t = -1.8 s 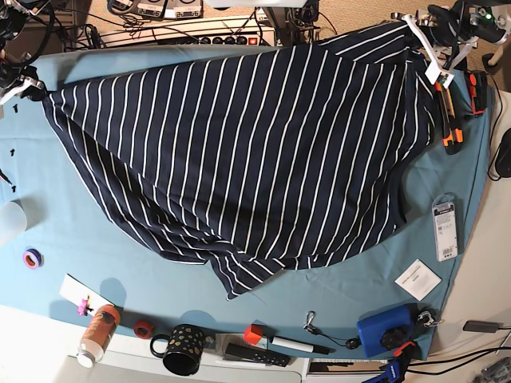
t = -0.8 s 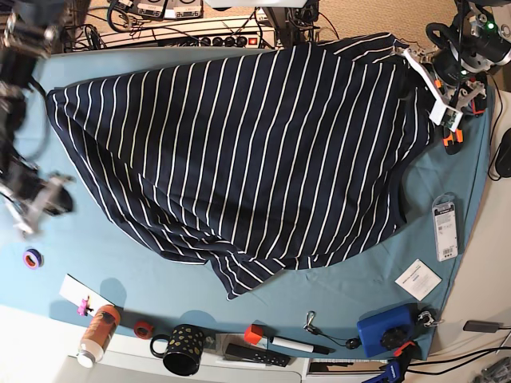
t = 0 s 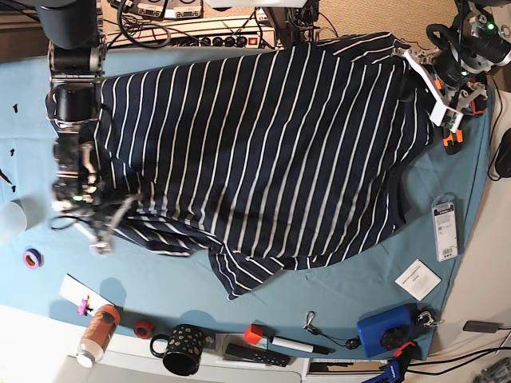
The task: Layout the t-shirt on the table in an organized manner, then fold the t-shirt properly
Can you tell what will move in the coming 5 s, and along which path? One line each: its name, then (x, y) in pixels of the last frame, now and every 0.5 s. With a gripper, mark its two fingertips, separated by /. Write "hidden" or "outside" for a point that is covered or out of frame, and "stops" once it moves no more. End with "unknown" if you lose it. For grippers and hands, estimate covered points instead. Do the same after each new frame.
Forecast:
navy white-striped t-shirt: (249, 152) (244, 149) (244, 149) (241, 148) (239, 146) stops
robot's left gripper: (424, 110)/(403, 102) (375, 151)/(355, 138) (333, 156)/(317, 148) (346, 157)/(344, 156) stops
robot's right gripper: (120, 209)/(119, 210) (98, 211)/(97, 211) (99, 211)/(98, 211) (49, 212)/(49, 212) (65, 240)/(57, 240) (147, 226)/(139, 230) (118, 248)/(117, 249) (123, 249)/(123, 249) (133, 245)/(123, 247) (171, 207)/(162, 214) (139, 223)/(138, 223)

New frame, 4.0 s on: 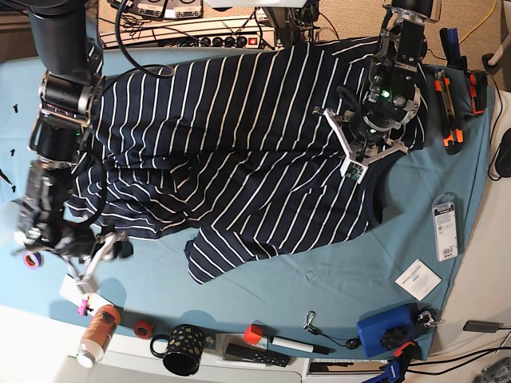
navy white-striped t-shirt: (238, 145) (237, 146) (237, 147) (236, 148) (234, 150) (232, 152) (233, 156) (238, 171) stops
robot's left gripper: (347, 158)/(346, 158) (347, 158)/(345, 157) (347, 156)/(346, 156) (348, 156)/(346, 156) (372, 230)/(344, 221) (362, 242)/(340, 233) (349, 247)/(347, 246) (404, 273)/(403, 273) (407, 276)/(394, 272) (388, 278)/(374, 273) (415, 245)/(400, 240)
robot's right gripper: (133, 245)/(123, 247) (171, 207)/(162, 214) (139, 223)/(138, 223) (94, 239)/(93, 239) (79, 235)/(79, 234) (80, 223)/(80, 223) (73, 224)/(72, 224) (40, 232)/(39, 232) (39, 234)/(35, 234) (60, 249)/(56, 249) (14, 231)/(10, 230)

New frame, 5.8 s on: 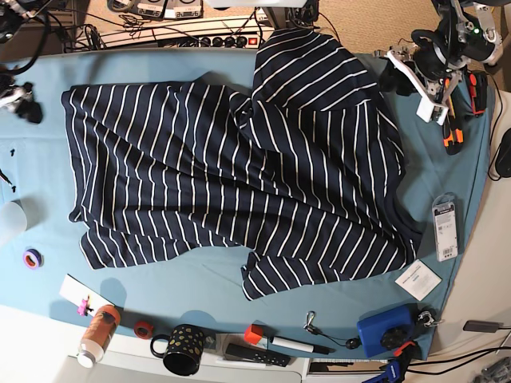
navy white-striped t-shirt: (239, 170) (239, 170) (239, 170) (239, 170) (239, 170) (247, 168) (248, 168) (241, 165) (231, 164) (238, 199) (228, 243)
robot's left gripper: (399, 96)/(385, 93) (394, 100)/(376, 98) (384, 104)/(368, 103) (366, 107)/(352, 105) (378, 116)/(367, 116) (400, 107)/(398, 107) (405, 111)/(404, 111) (413, 108)/(412, 108) (392, 121)/(390, 120) (444, 193)/(441, 192) (451, 277)/(449, 276)
robot's right gripper: (41, 117)/(32, 114) (79, 104)/(69, 101) (80, 103)/(70, 101) (73, 103)/(64, 100) (68, 103)/(59, 99) (86, 94)/(78, 90) (83, 96)/(78, 94) (18, 130)/(18, 130) (2, 164)/(1, 164) outside outside

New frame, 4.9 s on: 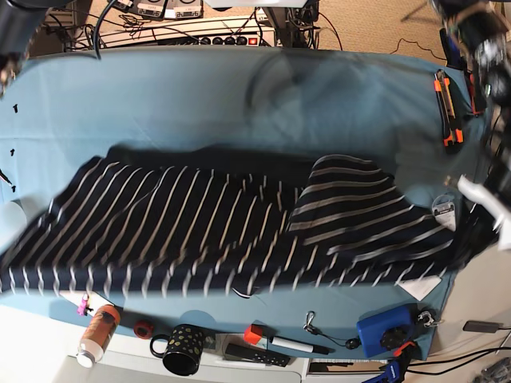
navy white-striped t-shirt: (232, 230) (213, 298) (240, 344) (265, 304) (264, 268) (256, 239) (250, 221) stops
robot's left gripper: (466, 260)/(464, 259) outside outside (424, 334)/(423, 334) (402, 211)/(401, 210) (439, 161)/(438, 160) (439, 200)/(438, 199) (441, 221)/(419, 216) (431, 202)/(407, 195) (406, 165)/(382, 159) (410, 155)/(386, 153)
robot's right gripper: outside (6, 360)/(5, 359) (4, 372)/(3, 371) (25, 349)/(24, 348) (71, 245)/(71, 245) (24, 218)/(23, 218) (35, 201)/(34, 201) (51, 189)/(50, 188) (52, 187)/(51, 187) (52, 184)/(51, 184) (53, 181)/(52, 180)

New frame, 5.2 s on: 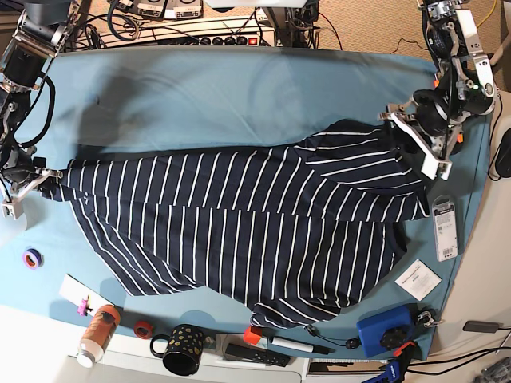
navy white-striped t-shirt: (249, 220) (249, 219) (254, 209) (250, 193) (240, 176) (227, 164) (226, 171) (227, 183) (228, 192) (229, 200) (234, 207)
robot's left gripper: (409, 154)/(385, 152) (382, 143)/(381, 143) (397, 124)/(396, 124) (380, 65)/(378, 64) (375, 43)/(374, 42) (375, 32)/(374, 31) (381, 87)/(380, 86) (389, 128)/(388, 128) (371, 165)/(370, 164) (379, 203)/(378, 203) (361, 220)/(359, 219)
robot's right gripper: (53, 181)/(52, 180) (53, 180)/(52, 180) (60, 176)/(59, 176) (50, 138)/(49, 138) (35, 104)/(34, 104) (21, 105)/(20, 105) (26, 110)/(26, 110) (26, 140)/(25, 140) (38, 164)/(37, 164) (39, 182)/(38, 181) (39, 194)/(38, 194)

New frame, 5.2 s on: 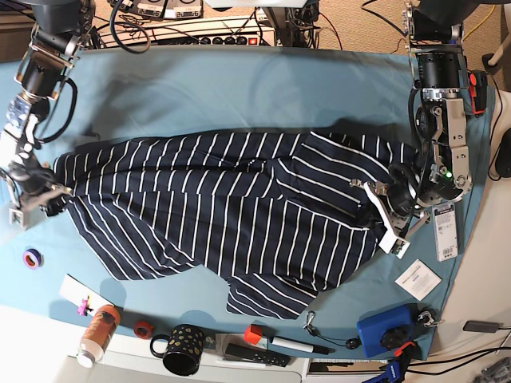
robot's left gripper: (362, 226)/(361, 226) (376, 232)/(375, 232) (386, 236)/(370, 232) (441, 231)/(424, 230) (496, 173)/(482, 172) (492, 165)/(478, 164) stops
robot's right gripper: (54, 202)/(53, 202) (64, 232)/(63, 232) (85, 239)/(74, 238) (45, 276)/(34, 274) (41, 180)/(31, 177) (77, 164)/(67, 162) (86, 170)/(85, 170) (81, 180)/(80, 180) (87, 163)/(85, 163) (84, 170)/(84, 170) (81, 176)/(69, 175)

